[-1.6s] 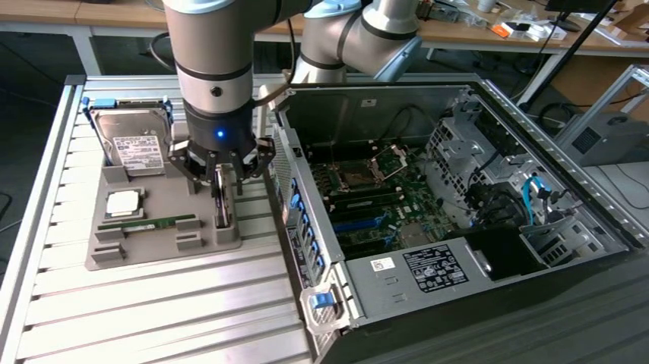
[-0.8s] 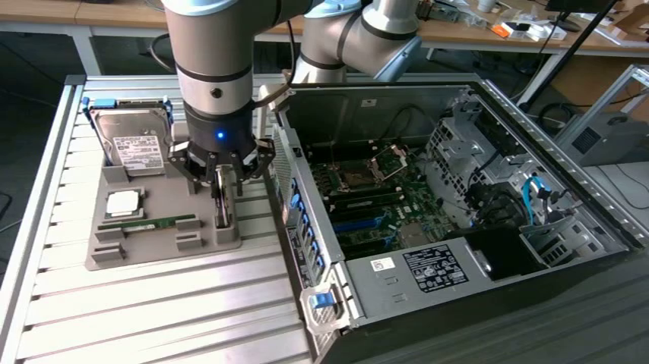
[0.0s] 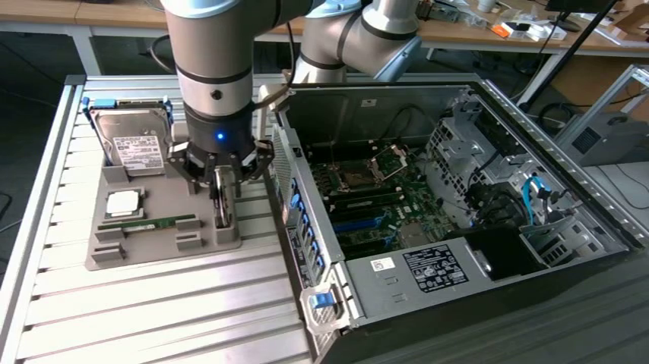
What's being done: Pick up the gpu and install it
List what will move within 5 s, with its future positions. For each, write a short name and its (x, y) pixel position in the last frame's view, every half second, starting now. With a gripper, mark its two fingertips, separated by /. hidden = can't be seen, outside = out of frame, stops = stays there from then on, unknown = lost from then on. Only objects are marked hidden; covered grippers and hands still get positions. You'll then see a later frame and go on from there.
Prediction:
gripper: (237, 191)/(215, 192) (237, 192)/(215, 193) (237, 192)/(215, 194) (237, 193)/(215, 194) (237, 192)/(215, 193) (237, 188)/(215, 189) (237, 184)/(214, 185) (231, 178)/(209, 179) (225, 178)/(204, 179) (222, 182)/(210, 182) (222, 182)/(210, 183)

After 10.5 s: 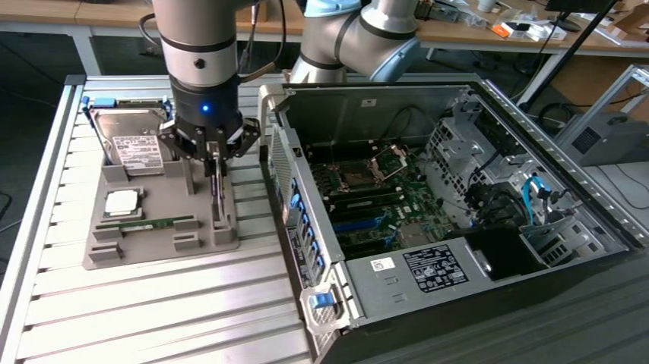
graphics card: (217, 181) (217, 180) (216, 179) (216, 178) (216, 177) (216, 175) (216, 174) (215, 173) (215, 171) stops
gripper: (221, 170)/(209, 170) (221, 169)/(209, 169) (221, 168)/(209, 168) (221, 166)/(208, 167) (221, 165)/(208, 166) (220, 164)/(208, 164) (220, 162)/(208, 163) (220, 161)/(208, 161) stops

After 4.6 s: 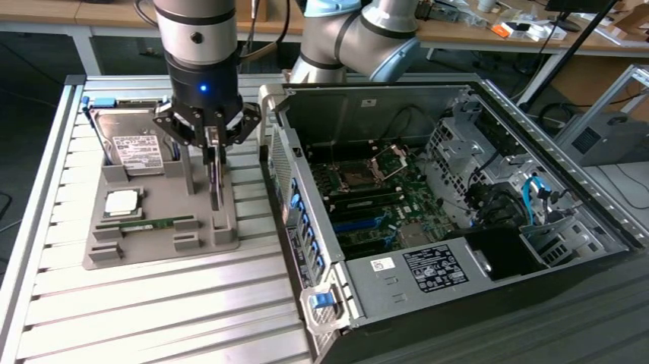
graphics card: (215, 169) (215, 167) (215, 165) (214, 164) (214, 162) (214, 161) (214, 160) stops
gripper: (220, 158)/(208, 158) (220, 156)/(207, 156) (220, 154)/(207, 154) (220, 152)/(207, 153) (220, 151)/(207, 152) (220, 150)/(207, 151) (220, 149)/(207, 150) stops

